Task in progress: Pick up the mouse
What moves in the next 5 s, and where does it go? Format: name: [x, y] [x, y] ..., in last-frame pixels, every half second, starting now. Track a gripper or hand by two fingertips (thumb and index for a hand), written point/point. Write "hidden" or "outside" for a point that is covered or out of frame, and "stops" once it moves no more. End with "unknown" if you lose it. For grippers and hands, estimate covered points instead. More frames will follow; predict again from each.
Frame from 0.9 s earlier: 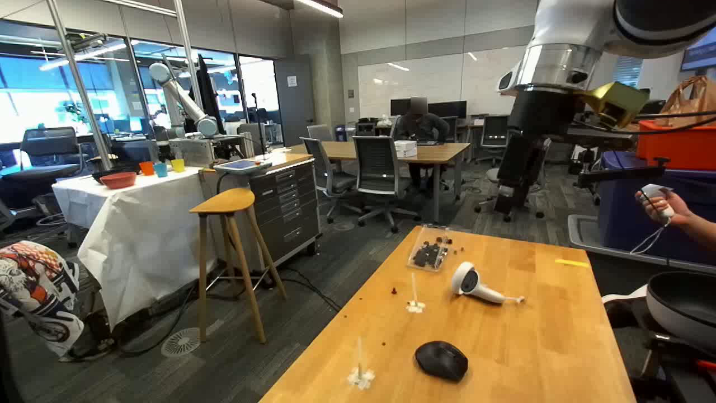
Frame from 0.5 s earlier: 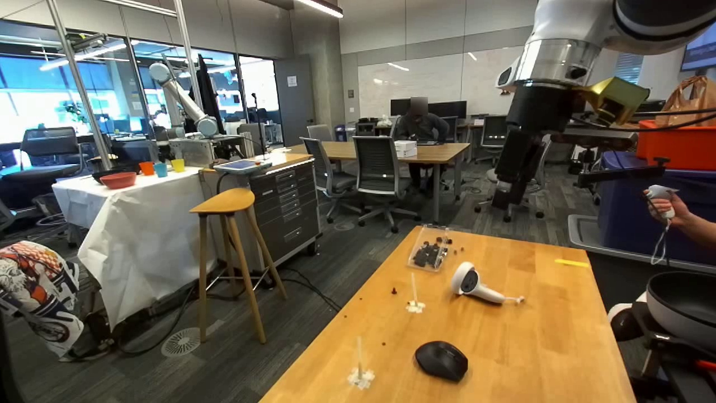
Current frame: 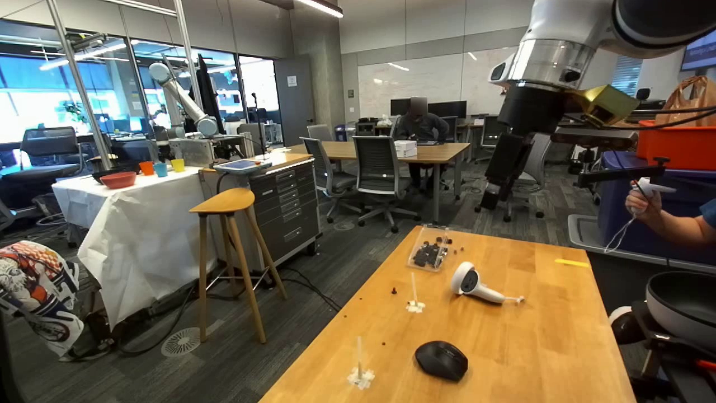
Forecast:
operator's hand: [642, 184]/[631, 187] [633, 202]/[622, 203] [628, 220]/[616, 220] [623, 235]/[612, 235] [619, 251]/[608, 254] [620, 262]/[607, 266] [626, 268]/[612, 274] [631, 272]/[618, 278] [635, 269]/[621, 276] [636, 255]/[623, 261] [633, 227]/[619, 232]
gripper: [499, 199]/[488, 208] [465, 214]/[454, 232] [455, 255]/[449, 270] [450, 283]/[449, 284] [452, 305]/[451, 308] [457, 319]/[456, 321] [461, 330]/[461, 332] [461, 344]/[460, 346] [461, 351]/[460, 353] [459, 348]/[459, 350] [433, 330]/[432, 332]

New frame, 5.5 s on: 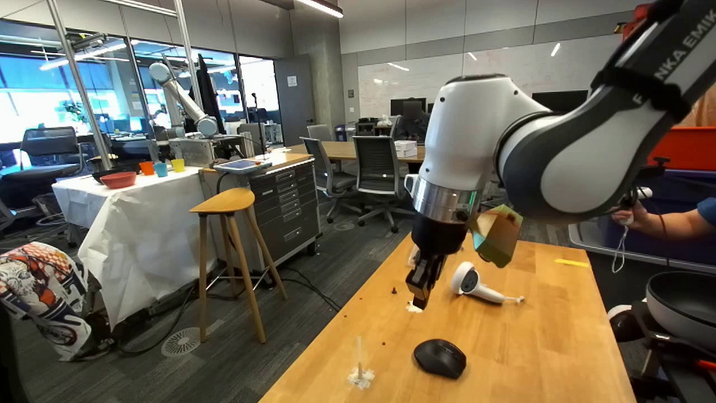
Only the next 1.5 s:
operator's hand: [629, 197]/[615, 201] [625, 189]/[613, 192] [622, 186]/[610, 188] [619, 185]/[606, 187]
gripper: [420, 304]/[419, 306] [426, 276]/[425, 277] [426, 261]/[424, 264] [435, 254]/[424, 270]

